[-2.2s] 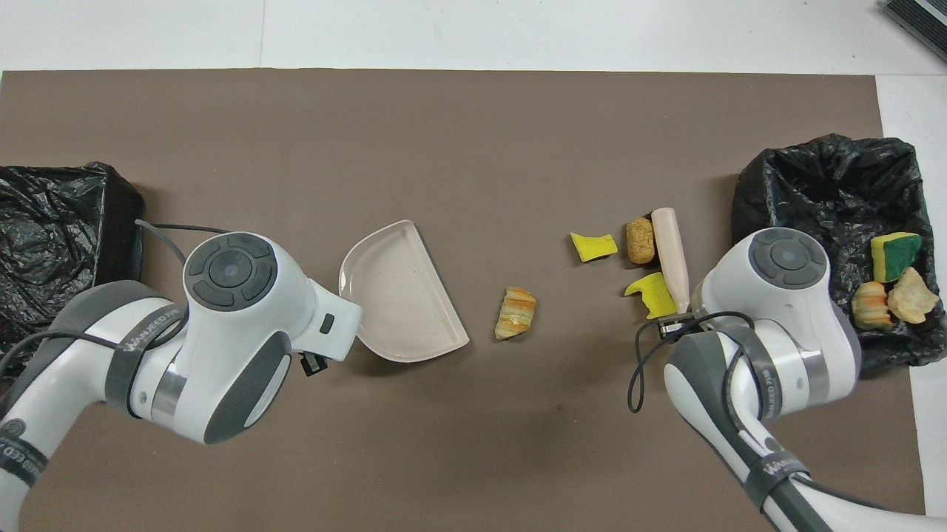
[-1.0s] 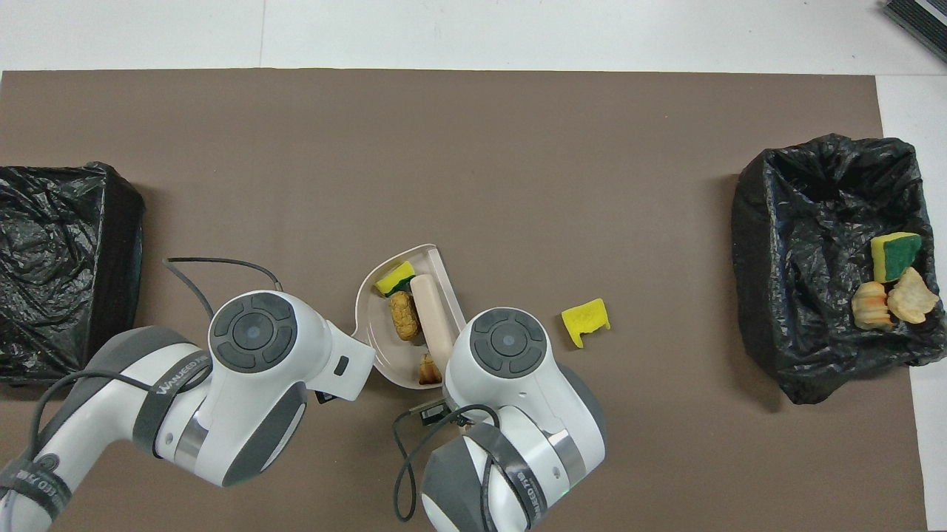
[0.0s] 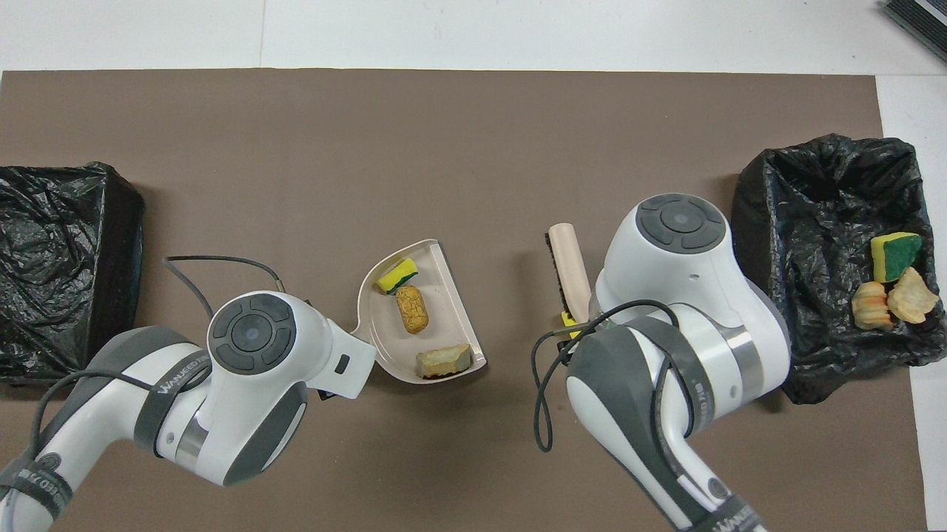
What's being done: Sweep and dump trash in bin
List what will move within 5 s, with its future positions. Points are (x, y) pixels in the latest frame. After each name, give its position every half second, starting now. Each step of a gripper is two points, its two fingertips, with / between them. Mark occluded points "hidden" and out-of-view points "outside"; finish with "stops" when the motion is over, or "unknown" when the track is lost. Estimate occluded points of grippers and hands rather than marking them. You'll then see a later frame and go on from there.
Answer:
beige dustpan: (401, 319) (401, 319) (401, 319) (401, 319) (396, 319) (372, 309) (318, 296) (164, 286) (51, 276) (0, 262) (0, 266)
beige hand brush: (583, 321) (645, 350) (553, 365) (478, 348) (501, 338) (531, 334) (500, 361) (438, 424) (437, 429) (445, 434) (445, 434)
small yellow-green sponge piece: (397, 275) (397, 275) (397, 275) (396, 275) (393, 275) (376, 263) (327, 246) (185, 231) (62, 223) hidden hidden
larger yellow sponge piece: (584, 321) (584, 321) (507, 327) (443, 321) (443, 321) (420, 315) (369, 307) (219, 305) (109, 295) (7, 282) hidden
brown nugget: (411, 309) (411, 309) (411, 309) (411, 309) (408, 309) (388, 299) (337, 284) (188, 274) (74, 267) hidden hidden
striped bread piece: (444, 361) (444, 361) (444, 361) (433, 362) (431, 362) (406, 355) (351, 346) (198, 344) (90, 336) (0, 321) hidden
left gripper: (324, 350)/(331, 364) (324, 350)/(331, 364) (324, 350)/(331, 364) (324, 350)/(331, 363) (317, 347)/(325, 360) (287, 322)/(292, 337) (224, 304)/(227, 319) (59, 284)/(59, 300) outside outside outside
right gripper: (584, 359)/(599, 356) (643, 388)/(658, 385) (551, 403)/(566, 400) (476, 385)/(491, 382) (500, 377)/(514, 374) (533, 371)/(547, 368) (498, 399)/(513, 396) (433, 461)/(448, 460) (432, 465)/(448, 464) (434, 461)/(469, 458) (503, 393)/(538, 389)

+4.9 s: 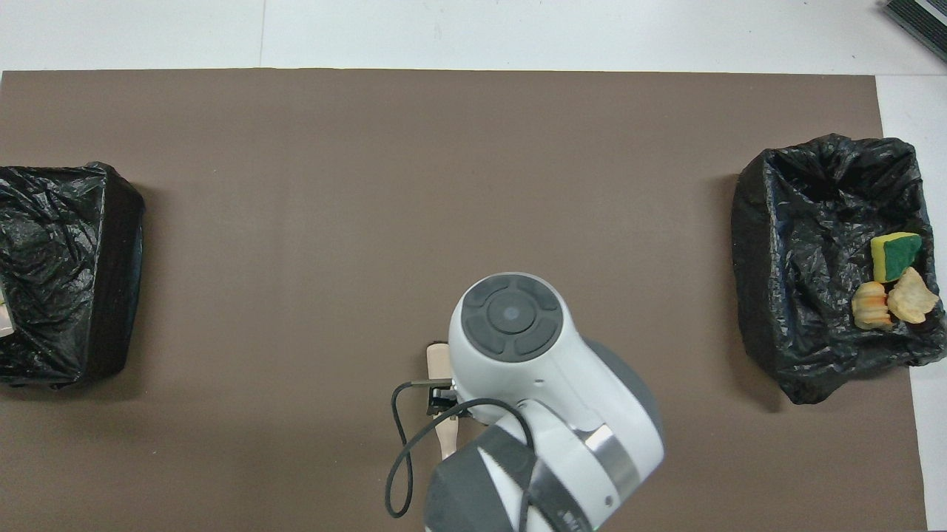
beige dustpan: (0, 266) hidden hidden (3, 270) (115, 253) (239, 231) (312, 213) (390, 215) (427, 225) stops
brown nugget: hidden (4, 275) (41, 278) hidden hidden hidden (43, 278) stops
left gripper: outside outside outside outside (43, 288)/(53, 301) (164, 301)/(177, 310) (265, 291)/(280, 297) (368, 288)/(384, 291) (415, 293)/(432, 293) (417, 293)/(447, 293) (366, 265)/(405, 266)
right gripper: (462, 418)/(497, 415) (605, 331)/(641, 325) (718, 270)/(754, 261) (833, 235)/(868, 230) (854, 227)/(889, 222) (878, 226)/(914, 222) stops

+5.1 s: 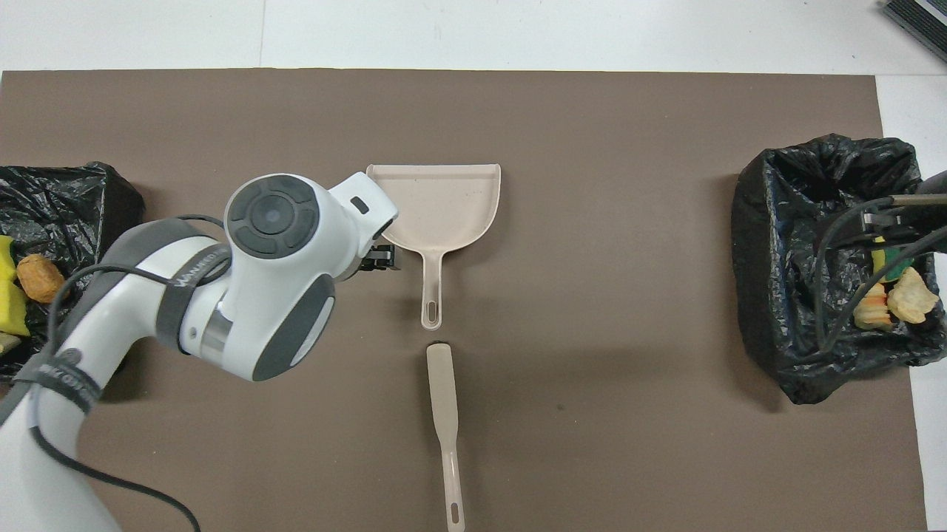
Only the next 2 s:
left gripper: (357, 260)/(397, 262) (220, 240)/(259, 249) (47, 256)/(79, 262) (31, 249)/(61, 254) (27, 251)/(56, 257)

